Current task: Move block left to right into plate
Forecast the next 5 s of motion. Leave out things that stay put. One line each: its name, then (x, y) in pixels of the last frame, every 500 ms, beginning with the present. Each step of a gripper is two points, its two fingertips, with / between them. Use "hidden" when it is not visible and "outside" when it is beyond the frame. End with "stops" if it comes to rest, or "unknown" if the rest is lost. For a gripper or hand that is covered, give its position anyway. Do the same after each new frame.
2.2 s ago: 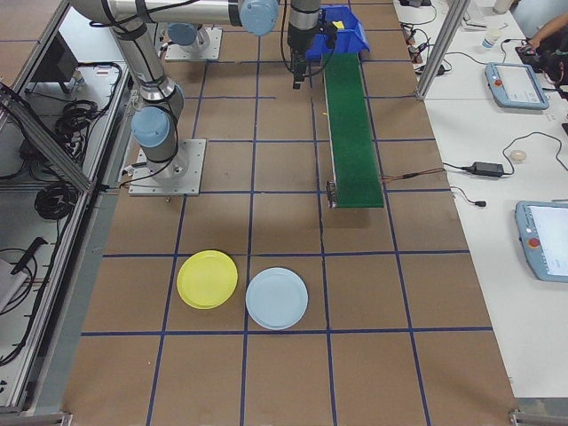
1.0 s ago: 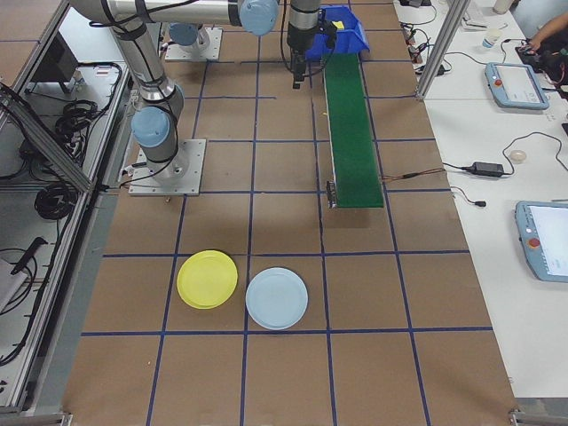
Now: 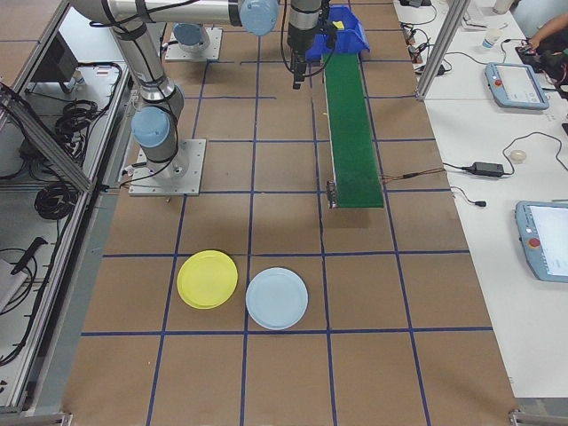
purple block: hidden hidden hidden (332, 5) (337, 23) (341, 42) hidden hidden hidden hidden hidden
robot's left gripper: (323, 16)/(324, 27) (322, 30)/(322, 37) (322, 28)/(322, 31) outside/(332, 3) (342, 14)/(342, 18) (348, 38)/(348, 48) (340, 45)/(339, 57) (343, 23)/(343, 34) (342, 4)/(346, 15) (336, 14)/(341, 25) (335, 23)/(339, 33)
robot's right gripper: (294, 71)/(296, 89) (294, 71)/(296, 89) (294, 71)/(296, 89) (294, 71)/(297, 89) (294, 71)/(296, 89) (294, 72)/(297, 90) (317, 86)/(321, 105) (342, 93)/(344, 113) (349, 88)/(347, 110) (349, 87)/(345, 109) (351, 82)/(346, 105)

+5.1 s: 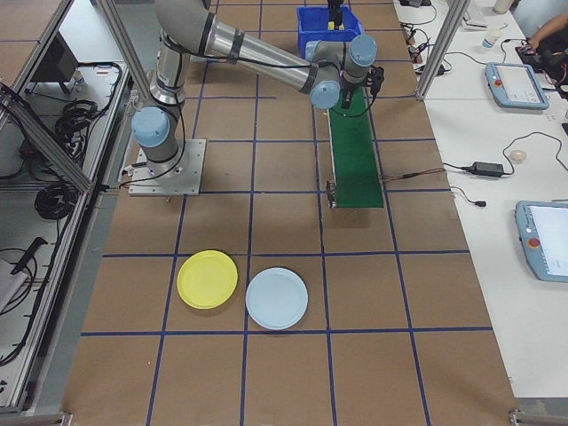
purple block: hidden hidden hidden hidden hidden (349, 109) (351, 116) (353, 124) (328, 173) (299, 228) (270, 283)
yellow block: (336, 28) (337, 22) (337, 17) (338, 23) (339, 37) (340, 50) (341, 57) hidden hidden hidden (343, 79)
robot's left gripper: (335, 26)/(339, 34) (337, 31)/(338, 34) (340, 22)/(341, 25) (336, 14)/(337, 16) (334, 34)/(335, 37) (340, 44)/(340, 54) (343, 34)/(344, 45) outside/(330, 11) outside outside outside
robot's right gripper: (351, 82)/(346, 105) (350, 86)/(344, 108) (350, 88)/(345, 110) (354, 87)/(348, 109) (355, 90)/(349, 112) (356, 94)/(350, 116) (356, 115)/(355, 122) (359, 126)/(361, 132) (335, 177)/(340, 183) (289, 246)/(296, 256) (266, 274)/(279, 300)

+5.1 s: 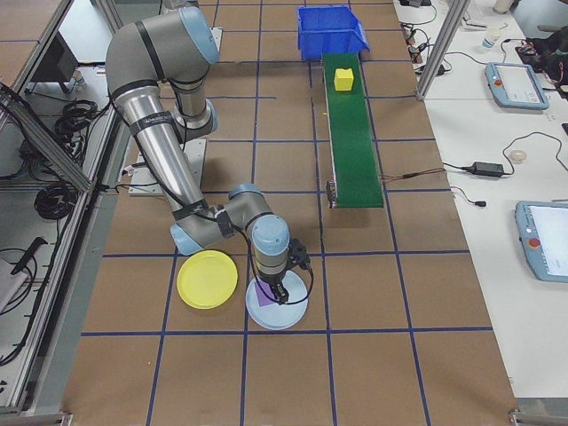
yellow block: (343, 79) (344, 84) (345, 90) (346, 96) (346, 102) (348, 109) (349, 115) (350, 125) (350, 136) (345, 172) (296, 232)
robot's right gripper: (266, 275)/(279, 301) (275, 268)/(287, 294) (325, 195)/(337, 217) (344, 120)/(349, 140) (344, 98)/(344, 118) (348, 100)/(348, 121) (351, 102)/(350, 122) (350, 108)/(349, 126) (350, 129)/(352, 139) (342, 166)/(348, 175) (293, 229)/(296, 242)

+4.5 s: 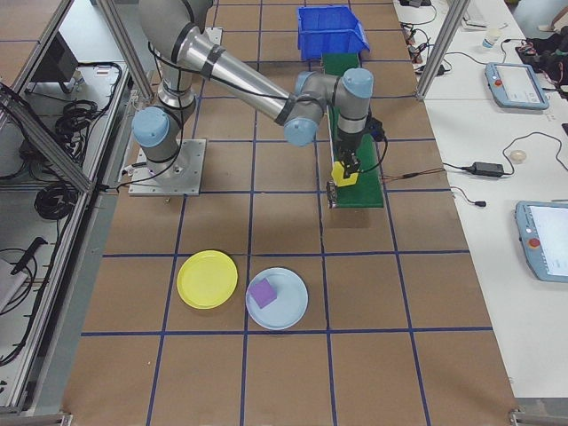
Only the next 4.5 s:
yellow block: (344, 174) (293, 235) (258, 252) (226, 263) (208, 270) stops
robot's right gripper: (341, 169)/(346, 179) (288, 232)/(291, 246) (224, 263)/(223, 279) (210, 256)/(205, 285) (226, 251)/(223, 280) (288, 206)/(295, 231) (318, 120)/(328, 139) (317, 50)/(325, 68) (307, 53)/(315, 70) (305, 56)/(313, 72)

